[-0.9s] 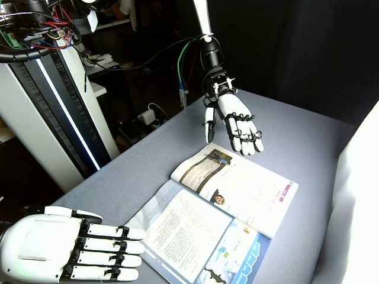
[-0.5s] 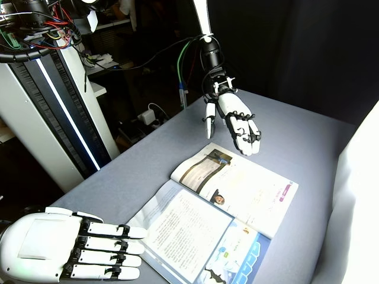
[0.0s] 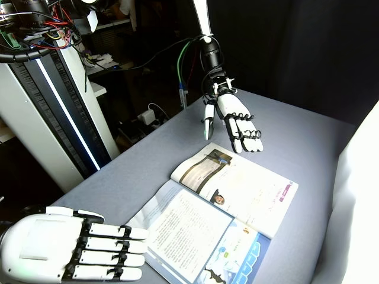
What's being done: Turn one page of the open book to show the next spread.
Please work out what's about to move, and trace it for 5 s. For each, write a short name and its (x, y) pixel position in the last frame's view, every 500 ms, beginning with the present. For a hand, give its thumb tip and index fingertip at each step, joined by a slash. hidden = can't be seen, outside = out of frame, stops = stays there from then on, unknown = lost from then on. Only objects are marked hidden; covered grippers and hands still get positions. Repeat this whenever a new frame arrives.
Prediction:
book page with blue illustration: (196, 240) (196, 240) (196, 240) (204, 234) (217, 224) (232, 210) (240, 194) (236, 191) (225, 209) (214, 228) (201, 237)
left robot hand: (104, 218)/(148, 234) (111, 215)/(154, 232) (118, 212)/(160, 230) (131, 205)/(174, 222) (148, 195)/(191, 211) (166, 178)/(210, 190) (177, 142)/(225, 141) (165, 108)/(214, 96) (153, 105)/(196, 91) (141, 102)/(178, 85) (127, 155)/(175, 160)
right robot hand: (207, 140)/(238, 152) (210, 138)/(241, 150) (213, 136)/(244, 147) (214, 134)/(245, 145) (214, 133)/(244, 144) (214, 132)/(243, 144) (216, 132)/(246, 142) (215, 131)/(242, 145) (215, 131)/(244, 144) stops

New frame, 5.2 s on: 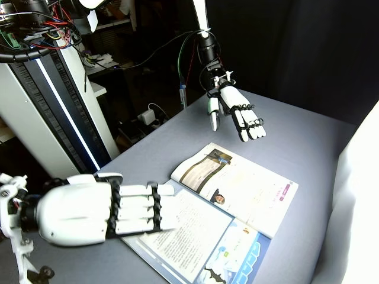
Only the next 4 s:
book page with blue illustration: (196, 240) (196, 240) (199, 239) (206, 235) (216, 222) (226, 204) (236, 185) (236, 185) (234, 188)
left robot hand: (122, 177)/(174, 190) (131, 221)/(174, 244) (134, 224)/(175, 242) (142, 219)/(184, 235) (150, 192)/(193, 200) (157, 152)/(201, 147) (164, 111)/(209, 94) (155, 110)/(198, 94) (142, 120)/(183, 107)

